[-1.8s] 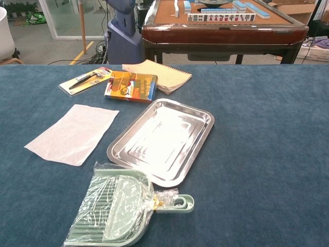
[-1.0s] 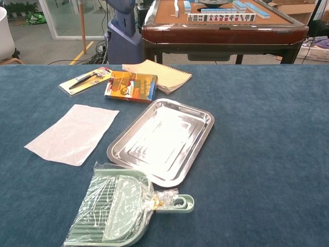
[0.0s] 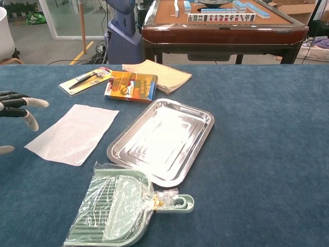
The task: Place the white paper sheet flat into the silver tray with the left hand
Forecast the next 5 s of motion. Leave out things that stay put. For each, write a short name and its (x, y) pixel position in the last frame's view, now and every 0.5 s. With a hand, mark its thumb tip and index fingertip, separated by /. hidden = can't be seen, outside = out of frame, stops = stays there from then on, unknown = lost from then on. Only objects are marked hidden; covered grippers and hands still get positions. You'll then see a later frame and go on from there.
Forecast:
white paper sheet: (73, 134) (73, 134) (74, 134) (75, 133) (77, 132) (77, 132) (80, 129) (92, 104) (136, 125) (165, 137) (159, 134)
left robot hand: (14, 149)/(36, 130) (20, 152)/(40, 134) (28, 154)/(45, 137) (39, 152)/(52, 140) (44, 146)/(50, 141) (45, 143)/(48, 142) (47, 126)/(50, 127) (80, 93)/(84, 93) (122, 120)/(127, 120) (147, 135)/(152, 137) (138, 132)/(143, 134)

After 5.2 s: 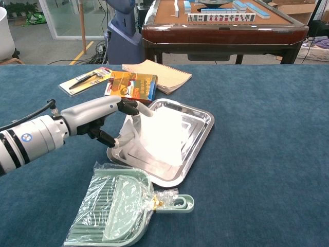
white paper sheet: (154, 134) (159, 136) (156, 135) (153, 138) (153, 138) (153, 138) (153, 138) (153, 138) (153, 138) (158, 139) (161, 140)
left robot hand: (134, 134)/(138, 135) (134, 137)/(149, 130) (126, 136)/(142, 113) (100, 128)/(123, 93) (102, 102)/(117, 83) (122, 104)/(130, 99) (137, 112)/(140, 110) (143, 118)/(143, 115) (148, 121)/(147, 119) (151, 127)/(151, 125) (155, 129)/(154, 127)

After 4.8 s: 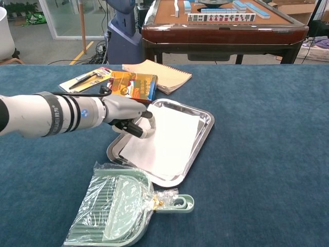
left robot hand: (155, 131)/(154, 128) (156, 127)/(155, 125) (155, 126)/(155, 121) (149, 133)/(150, 127) (137, 146)/(140, 140) (127, 153)/(131, 147) (125, 155)/(130, 148) (125, 137)/(132, 131) (89, 101)/(102, 86) (5, 81)/(12, 78) outside

